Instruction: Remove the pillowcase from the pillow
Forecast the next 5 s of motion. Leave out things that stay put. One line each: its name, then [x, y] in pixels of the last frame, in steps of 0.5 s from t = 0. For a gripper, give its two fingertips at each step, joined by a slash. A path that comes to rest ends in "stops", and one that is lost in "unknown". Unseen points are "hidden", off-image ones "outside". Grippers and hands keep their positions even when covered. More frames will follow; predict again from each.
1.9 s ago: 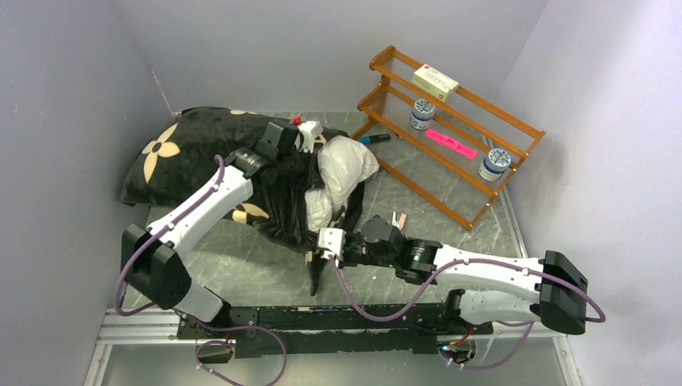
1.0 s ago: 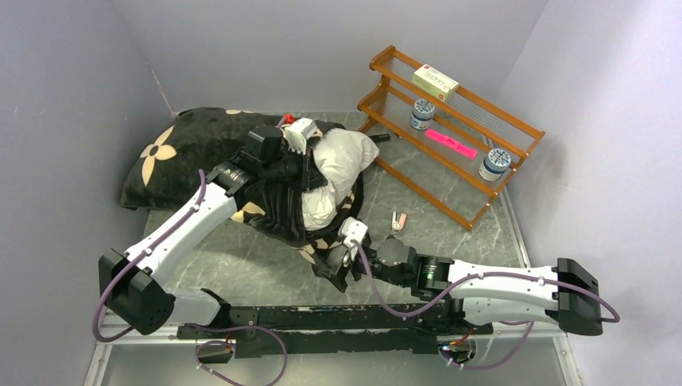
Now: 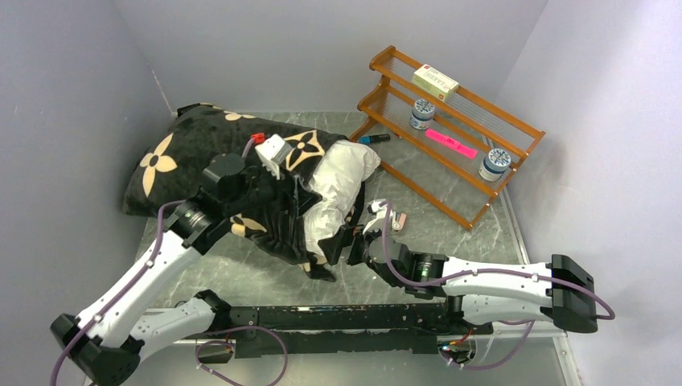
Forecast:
white pillow: [266, 178] [266, 178] [265, 175] [264, 172] [264, 171] [265, 169] [268, 165] [281, 163] [293, 169] [298, 180] [289, 193]
black flower-patterned pillowcase: [234, 180] [234, 180] [232, 177] [230, 173] [230, 172] [230, 170] [231, 167] [241, 165] [251, 162] [255, 159] [258, 170]
robot's left gripper: [304, 181]/[322, 197] [272, 209]/[296, 227] [275, 222]/[300, 233] [276, 225]/[301, 233] [285, 233]/[312, 241] [292, 230]/[292, 230] [279, 214]/[280, 213] [275, 201]/[276, 201] [276, 182]/[277, 182] [261, 206]/[265, 205] [217, 207]/[245, 204]
robot's right gripper: [319, 240]/[346, 234] [311, 240]/[335, 236] [317, 232]/[321, 231] [321, 217]/[322, 217] [318, 212]/[319, 212] [323, 209]/[324, 209] [335, 194]/[336, 193] [349, 187]/[351, 186] [362, 192]/[363, 192] [348, 229]/[349, 228] [347, 216]/[358, 196]

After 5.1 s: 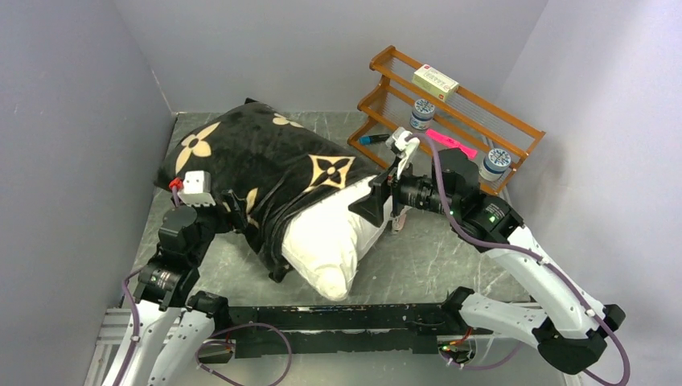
white pillow: [286, 197] [288, 199] [290, 200] [283, 205] [278, 208] [279, 210] [282, 212] [285, 213] [296, 216] stops
black flower-patterned pillowcase: [259, 175] [259, 176] [259, 178] [253, 181] [250, 182] [245, 182] [240, 184] [235, 185] [234, 194] stops
robot's left gripper: [214, 202]/[245, 200] [240, 187]/[269, 197] [262, 176]/[286, 190] [305, 171]/[327, 192] [335, 156]/[356, 181] [342, 163]/[362, 188] [326, 157]/[342, 171] [305, 148]/[305, 149] [267, 140]/[267, 140] [290, 144]/[295, 145] [260, 136]/[289, 141]
robot's right gripper: [350, 204]/[368, 183] [392, 175]/[417, 180] [381, 184]/[394, 195] [360, 199]/[365, 200] [354, 206]/[355, 206] [349, 212]/[350, 211] [353, 212]/[354, 212] [365, 207]/[365, 207] [383, 205]/[384, 205] [391, 209]/[392, 209] [390, 201]/[414, 195]

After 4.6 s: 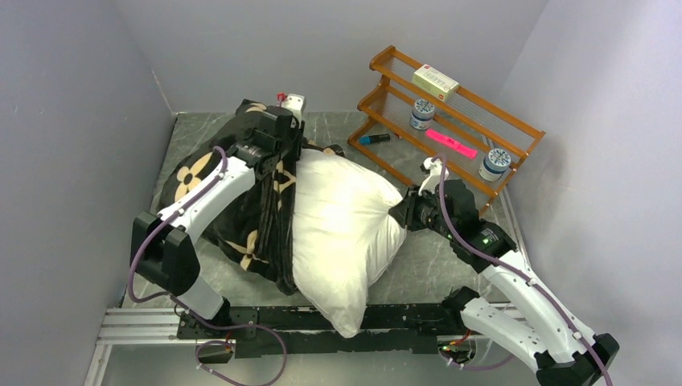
white pillow: [300, 218] [300, 215] [300, 213] [302, 211] [309, 203] [309, 202] [311, 200] [315, 196] stops
black flower-patterned pillowcase: [237, 192] [240, 192] [242, 192] [242, 190] [244, 182] [244, 183] [246, 185] [253, 184] stops
robot's left gripper: [289, 144]/[299, 146] [249, 141]/[281, 145] [240, 196]/[271, 200] [249, 199]/[279, 203] [259, 191]/[288, 197] [259, 191]/[288, 198] [257, 194]/[286, 203] [273, 204]/[296, 218] [275, 218]/[297, 228] [283, 228]/[306, 235] [287, 220]/[287, 220]
robot's right gripper: [391, 209]/[395, 209] [388, 197]/[416, 189] [363, 211]/[388, 193] [316, 276]/[333, 241] [307, 287]/[322, 251] [307, 278]/[321, 246] [321, 247]/[321, 247] [333, 228]/[333, 227] [330, 222]/[330, 222] [327, 223]/[327, 222] [335, 218]/[335, 218]

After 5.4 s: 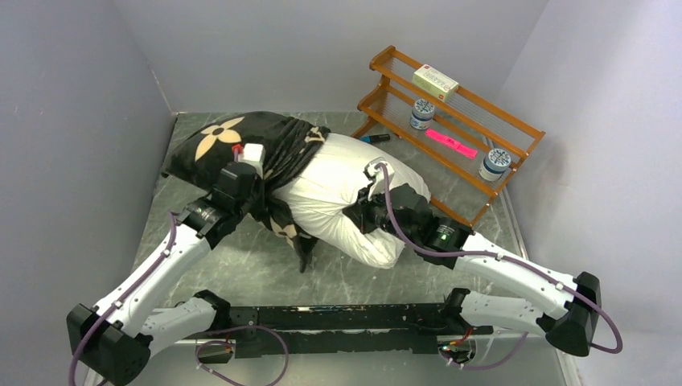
white pillow: [322, 187] [318, 187] [315, 193] [310, 199] [313, 204] [316, 211] [313, 221] [306, 230] [302, 237] [302, 240] [310, 242]
black flower-patterned pillowcase: [249, 164] [247, 156] [246, 157] [242, 159] [241, 160] [238, 164] [231, 168] [228, 168] [229, 170] [229, 171] [233, 177]
robot's left gripper: [260, 194]/[260, 194] [239, 172]/[239, 172] [230, 179]/[231, 179] [215, 181]/[225, 181] [201, 179]/[225, 177] [202, 166]/[237, 165] [226, 165]/[260, 171] [242, 144]/[275, 155] [262, 148]/[291, 161] [258, 152]/[287, 161] [276, 148]/[278, 149]
robot's right gripper: [346, 208]/[347, 207] [348, 207]/[348, 207] [335, 225]/[335, 225] [325, 225]/[328, 219] [328, 195]/[345, 179] [342, 160]/[363, 158] [324, 174]/[338, 172] [306, 189]/[306, 189] [301, 198]/[302, 198] [299, 201]/[299, 201] [324, 207]/[324, 206]

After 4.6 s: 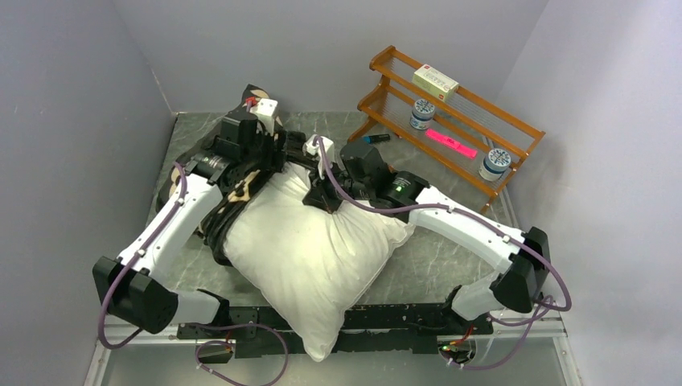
white pillow: [303, 240] [313, 243] [319, 239] [324, 235] [326, 235] [329, 235] [332, 232] [335, 230] [345, 220] [349, 211] [351, 206]
black flower-patterned pillowcase: [228, 171] [235, 180] [239, 183] [243, 186] [244, 187] [248, 187] [251, 184] [252, 181] [258, 175] [264, 179] [264, 178]
robot's left gripper: [260, 152]/[284, 157] [278, 146]/[279, 146] [272, 132]/[273, 132] [277, 129]/[278, 128] [259, 133]/[275, 132] [220, 170]/[252, 169] [213, 195]/[244, 191] [216, 193]/[247, 190] [227, 191]/[257, 191] [246, 190]/[272, 196] [251, 203]/[276, 211]
robot's right gripper: [303, 202]/[304, 201] [334, 209]/[335, 209] [357, 205]/[358, 204] [365, 197]/[366, 196] [350, 192]/[373, 181] [316, 211]/[341, 187] [272, 265]/[289, 230] [278, 273]/[289, 240] [302, 242]/[310, 228] [320, 214]/[320, 213] [324, 203]/[324, 202]

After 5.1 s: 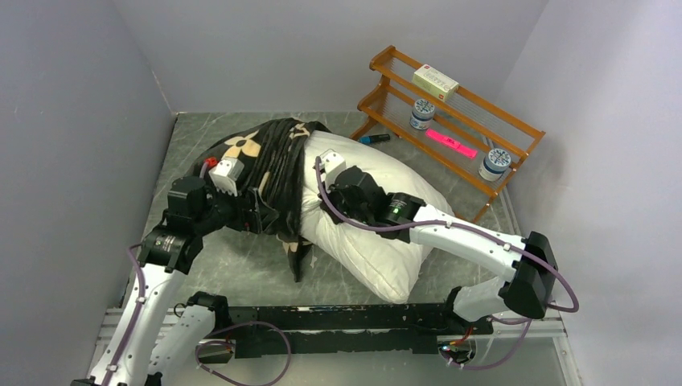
white pillow: [352, 206] [353, 204] [354, 203] [357, 202] [366, 201] [365, 209] [365, 212] [368, 212] [364, 223] [365, 228] [365, 229]
black flower-patterned pillowcase: [263, 178] [263, 174] [263, 170] [269, 162] [292, 133] [290, 146] [288, 148] [288, 144] [283, 156] [283, 159] [282, 162]
robot's left gripper: [253, 206]/[278, 213] [281, 221]/[307, 231] [282, 213]/[284, 214] [264, 189]/[265, 189] [267, 143]/[268, 144] [257, 152]/[258, 152] [251, 151]/[251, 151] [251, 139]/[252, 138] [244, 165]/[245, 165] [232, 173]/[249, 173] [235, 175]/[261, 179]
robot's right gripper: [324, 203]/[324, 203] [325, 204]/[326, 203] [335, 201]/[336, 200] [343, 195]/[344, 195] [364, 184]/[364, 183] [371, 189]/[372, 189] [368, 194]/[369, 194] [379, 191]/[379, 191] [357, 216]/[358, 215] [351, 226]/[354, 220] [340, 233]/[350, 209]

